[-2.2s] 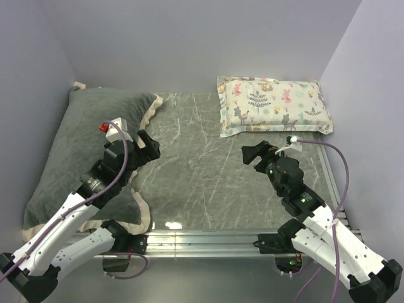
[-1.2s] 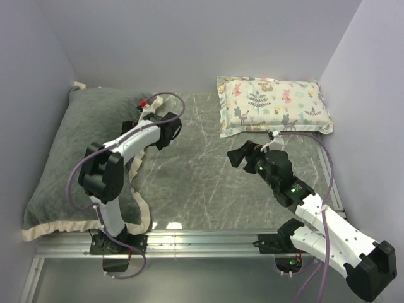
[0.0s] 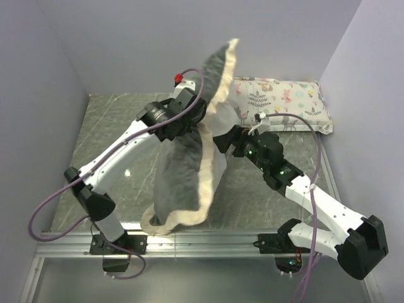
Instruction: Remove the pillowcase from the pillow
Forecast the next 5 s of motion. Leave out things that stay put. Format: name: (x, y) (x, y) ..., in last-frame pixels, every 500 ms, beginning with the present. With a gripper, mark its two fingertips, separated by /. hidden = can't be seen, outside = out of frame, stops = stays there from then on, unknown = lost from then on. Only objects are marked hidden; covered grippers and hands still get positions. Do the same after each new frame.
grey and white pillowcase with cream ruffle: (191, 151) (178, 156) (172, 158) (168, 144) (176, 131) (185, 123) (185, 120) (183, 120) (183, 121) (181, 127) (166, 142)
robot's left gripper: (178, 123)/(179, 123) (165, 133)/(165, 134) (169, 134)/(169, 135) (166, 126)/(166, 127) (163, 94)/(173, 92) (143, 85)/(166, 79) (175, 132)/(197, 131) (187, 133)/(187, 133) (190, 130)/(190, 130) (187, 136)/(187, 136) (168, 135)/(168, 135)
robot's right gripper: (214, 138)/(230, 140) (214, 133)/(232, 134) (210, 159)/(224, 154) (206, 150)/(206, 150) (195, 130)/(195, 130) (192, 122)/(192, 122) (196, 112)/(196, 112) (197, 113)/(197, 113) (219, 118)/(233, 119) (221, 149)/(234, 149) (219, 150)/(225, 150)

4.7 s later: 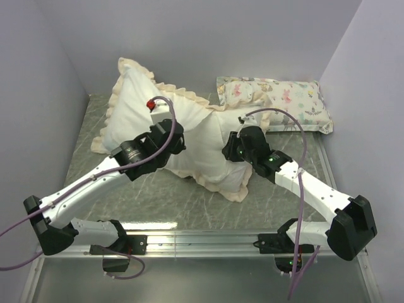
grey and white pillowcase with cream ruffle: (179, 131) (155, 151) (155, 151) (155, 151) (154, 151) (154, 150) (154, 147) (151, 147) (150, 148) (151, 147) (154, 147)
robot's left gripper: (179, 136)/(179, 136) (166, 144)/(166, 144) (161, 155)/(183, 153) (195, 163)/(219, 165) (189, 162)/(211, 159) (202, 154)/(202, 154) (192, 140)/(192, 140) (184, 137)/(184, 137) (182, 138)/(182, 138) stops
robot's right gripper: (223, 150)/(228, 150) (217, 157)/(229, 157) (223, 163)/(223, 163) (224, 162)/(224, 162) (223, 162)/(224, 162) (221, 172)/(223, 172) (226, 166)/(226, 166) (221, 166)/(221, 166) (211, 179)/(218, 179) (204, 187)/(204, 187) (197, 191)/(198, 191)

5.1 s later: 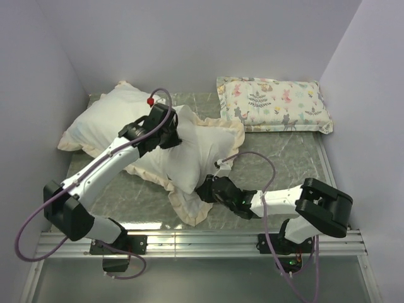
grey and white pillowcase with cream ruffle: (155, 147) (153, 147) (154, 148) (150, 150) (144, 150) (145, 156) (161, 159) (165, 158) stops
white pillow: (153, 143) (153, 144) (154, 145) (152, 145) (151, 147) (158, 151) (173, 154) (177, 153) (177, 153) (180, 154) (181, 154)
robot's left gripper: (180, 141)/(180, 141) (173, 161)/(173, 161) (176, 164)/(176, 164) (169, 166)/(169, 166) (164, 170)/(164, 170) (184, 159)/(184, 159) (221, 149)/(221, 149) (226, 150)/(226, 150) (224, 153)/(225, 153) (171, 143)/(189, 140) (159, 151)/(162, 151)
robot's right gripper: (196, 191)/(199, 191) (200, 179)/(214, 177) (210, 158)/(211, 158) (231, 140)/(231, 140) (220, 137)/(220, 137) (244, 124)/(256, 129) (226, 160)/(241, 160) (223, 163)/(240, 161) (229, 161)/(229, 161) (238, 161)/(239, 161) (238, 159)/(239, 159)

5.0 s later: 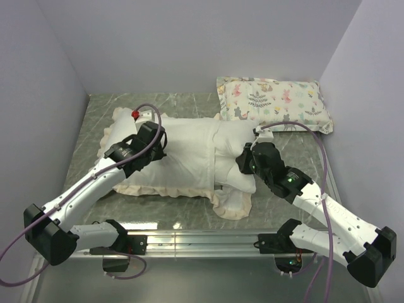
grey and white pillowcase with cream ruffle: (167, 160) (167, 161) (168, 161) (164, 160) (153, 154) (151, 165) (156, 166) (159, 166) (157, 171) (157, 171) (153, 167)
white pillow: (181, 154) (188, 153) (189, 153) (189, 152) (195, 143) (195, 153) (193, 164) (194, 168) (191, 172) (191, 170) (195, 163)
robot's left gripper: (159, 151)/(160, 150) (138, 141)/(138, 141) (158, 151)/(174, 147) (149, 143)/(149, 143) (112, 137)/(112, 137) (122, 155)/(122, 155) (132, 158)/(132, 158) (135, 155)/(137, 153) (144, 124)/(161, 118) (150, 131)/(150, 131) (115, 126)/(115, 126)
robot's right gripper: (238, 159)/(239, 159) (244, 149)/(245, 149) (243, 150)/(245, 150) (243, 151)/(245, 151) (246, 137)/(248, 137) (244, 149)/(251, 149) (224, 133)/(245, 131) (210, 155)/(218, 155) (211, 156)/(211, 156) (213, 152)/(213, 152) (233, 139)/(233, 139)

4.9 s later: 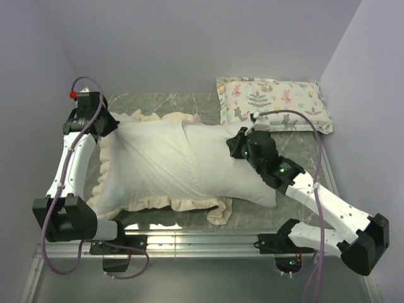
grey and white pillowcase with cream ruffle: (151, 167) (165, 168) (168, 167) (168, 167) (169, 157) (160, 164) (148, 156) (159, 169) (163, 172) (147, 147) (150, 139)
white pillow: (193, 163) (203, 163) (206, 162) (208, 161) (209, 151) (216, 159) (212, 150) (207, 154) (211, 152) (191, 144) (190, 137)
robot's left gripper: (114, 126)/(114, 126) (123, 128)/(135, 121) (153, 155)/(173, 150) (172, 196)/(193, 193) (169, 177)/(169, 177) (139, 157)/(139, 157) (169, 130)/(169, 130) (180, 151)/(180, 151) (176, 124)/(176, 124) (165, 117)/(168, 116) (171, 112)/(176, 109)
robot's right gripper: (230, 140)/(230, 140) (237, 143)/(238, 143) (234, 138)/(254, 138) (225, 178)/(245, 175) (234, 159)/(234, 159) (252, 142)/(252, 142) (231, 136)/(231, 136) (231, 133)/(231, 133) (228, 123)/(228, 123) (194, 128)/(205, 126) (209, 96)/(228, 92)

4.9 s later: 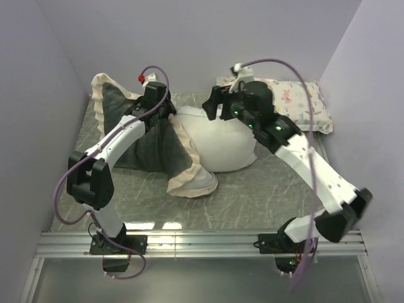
grey and white pillowcase with cream ruffle: (150, 139) (151, 139) (150, 139) (150, 133) (150, 129) (152, 129) (152, 141) (150, 147) stops
white pillow: (191, 137) (190, 136) (188, 135) (189, 132) (190, 130) (197, 132) (210, 144) (212, 149) (213, 150) (213, 149) (213, 145)
robot's left gripper: (170, 113)/(175, 110) (172, 113)/(182, 109) (171, 111)/(185, 107) (145, 106)/(166, 100) (146, 137)/(166, 132) (144, 132)/(144, 132) (113, 134)/(113, 134) (124, 144)/(124, 144) (128, 142)/(128, 142) (125, 123)/(143, 115) (160, 142)/(161, 142)
robot's right gripper: (203, 105)/(221, 101) (215, 144)/(234, 140) (213, 137)/(213, 137) (212, 132)/(212, 132) (212, 133)/(212, 132) (219, 132)/(219, 132) (243, 131)/(243, 131) (229, 136)/(244, 135) (196, 158)/(213, 151) (204, 154)/(204, 154) (205, 149)/(205, 149)

